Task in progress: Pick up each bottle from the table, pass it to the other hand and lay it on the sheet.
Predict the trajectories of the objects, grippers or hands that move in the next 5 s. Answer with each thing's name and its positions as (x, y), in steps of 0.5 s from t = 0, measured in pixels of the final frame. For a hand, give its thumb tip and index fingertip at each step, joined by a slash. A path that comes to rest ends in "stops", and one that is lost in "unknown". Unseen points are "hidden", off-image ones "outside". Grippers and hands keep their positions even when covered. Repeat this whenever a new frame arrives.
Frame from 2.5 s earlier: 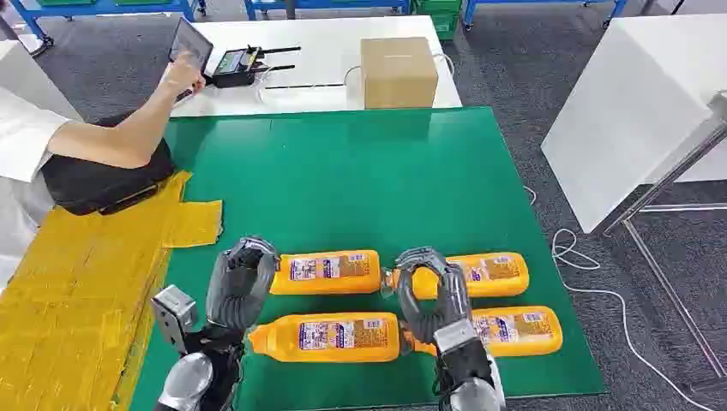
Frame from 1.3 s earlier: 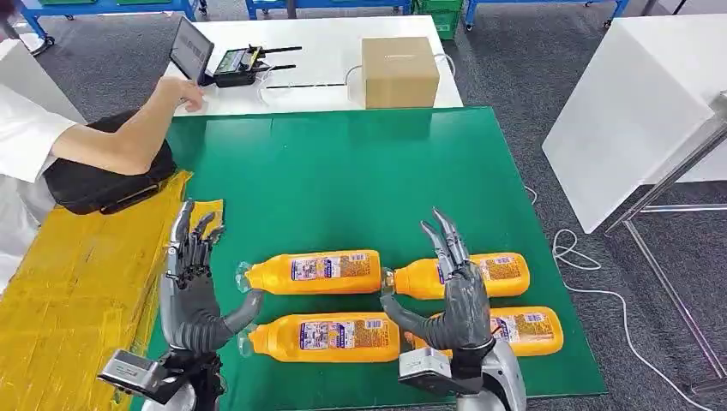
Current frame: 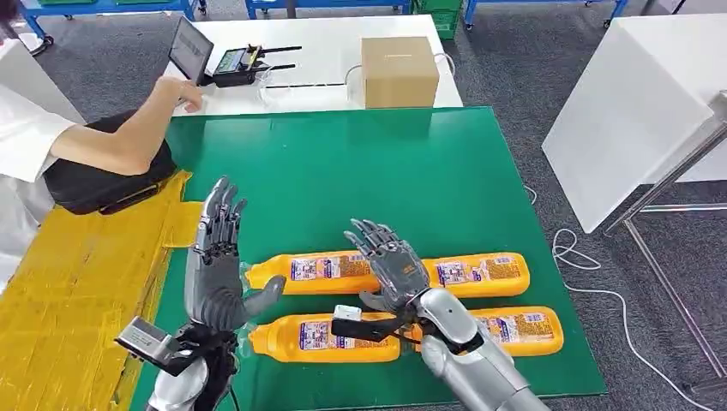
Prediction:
orange detergent bottle: (312, 274) (312, 274) (312, 273) (312, 272) (311, 270) (311, 267) (316, 261) (343, 240) (371, 220) (382, 209) (325, 230)
left robot hand: (281, 279)/(225, 177) (291, 280)/(239, 178) (296, 280)/(247, 177) (296, 280)/(247, 176) (295, 279)/(247, 174) (295, 279)/(248, 174) (295, 278)/(249, 176) (296, 273)/(251, 179) (297, 268)/(252, 183) (299, 264)/(256, 186) (303, 263)/(267, 184)
right robot hand: (361, 295)/(344, 233) (343, 293)/(333, 229) (332, 292)/(327, 229) (334, 292)/(328, 234) (336, 292)/(329, 240) (339, 290)/(331, 240) (344, 286)/(337, 239) (358, 275)/(366, 228) (372, 263)/(395, 217) (375, 258)/(408, 211) (336, 277)/(356, 222)

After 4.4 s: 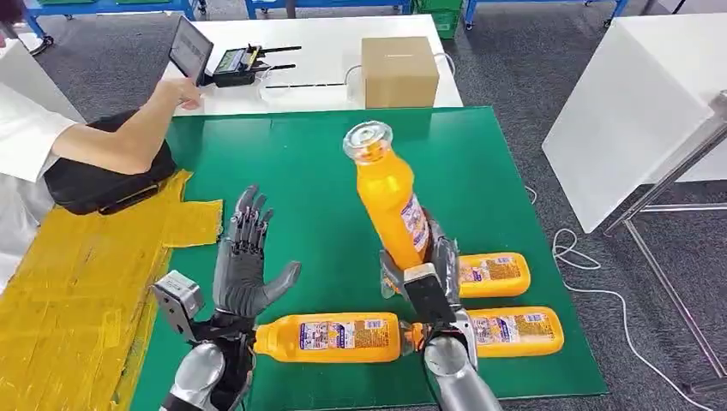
orange detergent bottle: (393, 204) (336, 226) (279, 248) (270, 252) (269, 253) (245, 242) (217, 234) (179, 237) (150, 239) (153, 243) (157, 247)
left robot hand: (298, 265)/(253, 186) (302, 263)/(265, 184) (307, 262)/(276, 183) (303, 267)/(279, 192) (302, 262)/(284, 218) (265, 265)/(254, 203) (229, 266)/(226, 194) (200, 259)/(201, 205) (177, 255)/(183, 213) (183, 256)/(190, 211) (189, 258)/(197, 209)
right robot hand: (383, 254)/(418, 209) (344, 273)/(366, 220) (304, 292)/(315, 230) (298, 295)/(304, 235) (295, 295)/(301, 235) (327, 286)/(352, 214) (354, 278)/(395, 197) (362, 279)/(408, 194) (366, 281)/(415, 194) (353, 290)/(391, 202) (341, 299)/(368, 211)

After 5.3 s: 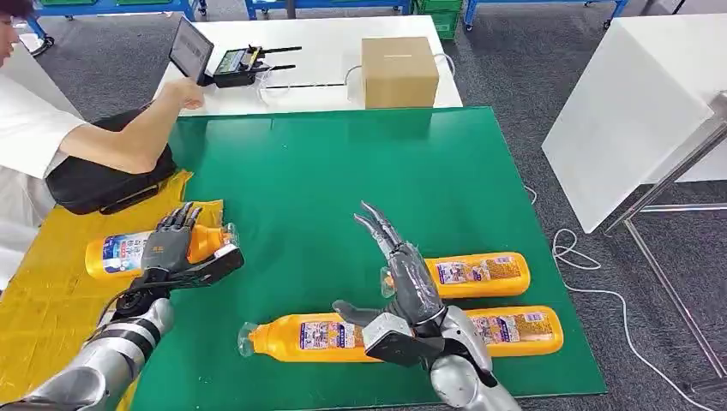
orange detergent bottle: (324, 337) (324, 337) (324, 337) (324, 337) (326, 332) (329, 324) (331, 313) (333, 291) (347, 265) (368, 249) (374, 241)
orange detergent bottle: (486, 332) (486, 332) (486, 332) (486, 332) (488, 331) (492, 329) (493, 329) (498, 331) stops
left robot hand: (193, 259)/(201, 208) (207, 252)/(209, 199) (224, 240)/(216, 189) (251, 243)/(229, 186) (266, 251)/(234, 190) (267, 257)/(232, 196) (271, 252)/(233, 192) (264, 254)/(234, 188) (265, 250)/(227, 186) (279, 261)/(257, 196) (286, 281)/(288, 202)
right robot hand: (334, 304)/(354, 216) (320, 320)/(325, 236) (324, 347)/(296, 267) (333, 366)/(296, 296) (342, 362)/(313, 303) (357, 347)/(333, 296) (357, 338)/(338, 289) (354, 324)/(350, 270) (355, 305)/(371, 248) (361, 290)/(393, 236) (364, 282)/(400, 230)

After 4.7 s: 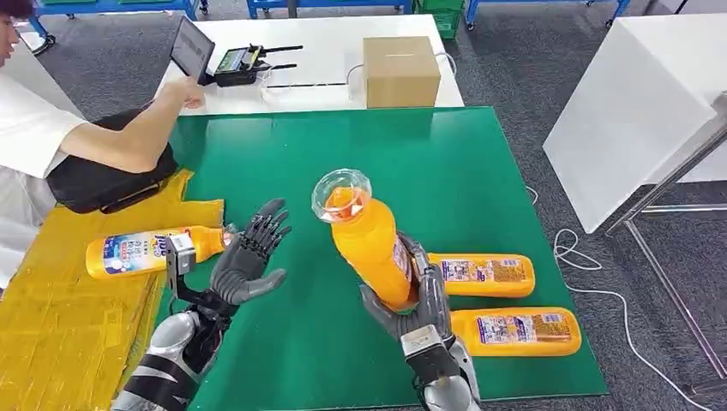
orange detergent bottle: (159, 251) (159, 251) (159, 251) (159, 251) (159, 251) (159, 251) (159, 251) (194, 176) (227, 92) stops
orange detergent bottle: (373, 245) (375, 238) (347, 244) (315, 257) (289, 267) (276, 268) (273, 263) (274, 261) (276, 259) (253, 229) (183, 225)
left robot hand: (284, 272)/(283, 201) (287, 287)/(292, 202) (294, 294)/(296, 208) (293, 297)/(300, 205) (291, 297)/(301, 201) (290, 296)/(299, 201) (291, 286)/(300, 209) (294, 279)/(291, 225) (299, 276)/(291, 223) (265, 261)/(259, 202) (209, 244)/(217, 199)
right robot hand: (362, 287)/(399, 234) (365, 279)/(401, 227) (344, 284)/(369, 228) (324, 297)/(341, 237) (309, 307)/(321, 245) (300, 309)/(307, 247) (300, 305)/(297, 240) (301, 305)/(299, 240) (304, 304)/(309, 242) (324, 311)/(365, 219) (365, 282)/(431, 195)
human hand: (190, 107)/(204, 103) (189, 107)/(203, 103) (189, 107)/(203, 103) (188, 107)/(203, 103) (187, 106)/(202, 103) (187, 106)/(202, 102) (188, 182)/(219, 190) (205, 146)/(229, 134) (204, 66)/(231, 58) (161, 86)/(177, 69) (190, 86)/(191, 61)

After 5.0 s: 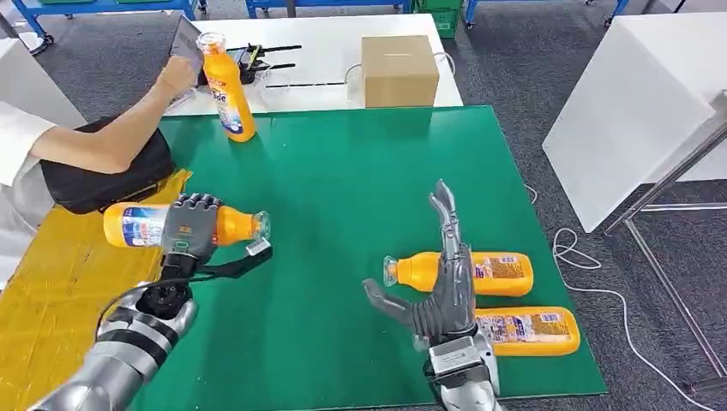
orange detergent bottle: (183, 225) (173, 227) (164, 230) (157, 235) (161, 237) (162, 241) (165, 244) (165, 244) (165, 244) (197, 200) (228, 156)
left robot hand: (209, 244)/(217, 199) (199, 246)/(205, 200) (188, 248)/(192, 201) (184, 252)/(187, 202) (201, 247)/(199, 196) (231, 230)/(212, 174) (264, 241)/(245, 185) (209, 262)/(179, 190) (214, 265)/(162, 193) (219, 262)/(169, 191) (225, 260)/(175, 190)
right robot hand: (365, 282)/(431, 195) (367, 280)/(433, 194) (369, 278)/(435, 193) (369, 277)/(434, 192) (371, 279)/(432, 195) (381, 282)/(442, 202) (387, 269)/(443, 211) (434, 311)/(448, 242) (476, 314)/(485, 248) (478, 309)/(487, 243) (480, 303)/(489, 239)
human hand: (190, 86)/(191, 61) (189, 93)/(195, 77) (189, 99)/(200, 93) (189, 103)/(203, 102) (190, 104)/(205, 102) (192, 104)/(207, 102) (194, 103)/(209, 100) (195, 103)/(210, 100) (182, 81)/(184, 62) (201, 89)/(213, 80) (221, 96)/(242, 97)

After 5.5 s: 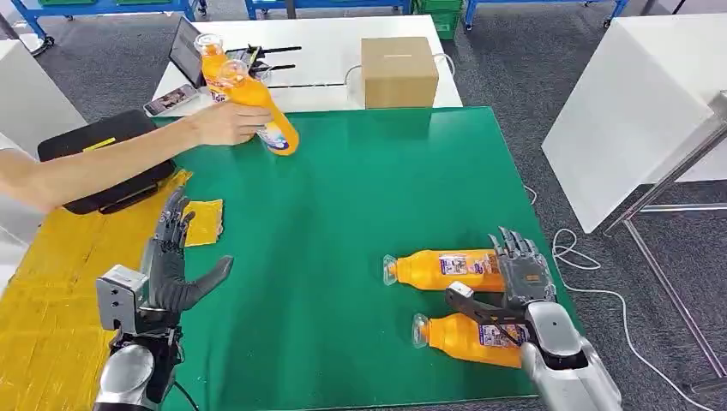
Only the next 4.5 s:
orange detergent bottle: (260, 111) (270, 106) stops
orange detergent bottle: (461, 270) (460, 264) (450, 243) (436, 219) (421, 199) (372, 197) (328, 216) (328, 216) (331, 215) (335, 216)
left robot hand: (231, 258)/(182, 188) (234, 257)/(186, 189) (243, 260)/(200, 190) (267, 263)/(235, 186) (299, 264)/(280, 179) (317, 247)/(300, 164) (323, 245)/(297, 169) (327, 250)/(307, 164) (331, 248)/(307, 170) (336, 250)/(309, 160)
right robot hand: (482, 297)/(491, 235) (485, 288)/(489, 238) (477, 274)/(482, 226) (452, 257)/(466, 207) (420, 239)/(448, 191) (369, 240)/(399, 193) (326, 262)/(354, 213) (315, 265)/(351, 225) (318, 265)/(354, 224) (324, 267)/(359, 226)
human hand: (241, 104)/(271, 115) (252, 100)/(282, 110) (220, 116)/(241, 115) (192, 122)/(208, 115) (187, 114)/(202, 107) (184, 108)/(199, 99) (176, 99)/(188, 95) (175, 99)/(188, 96) (178, 99)/(192, 93) (179, 103)/(195, 99)

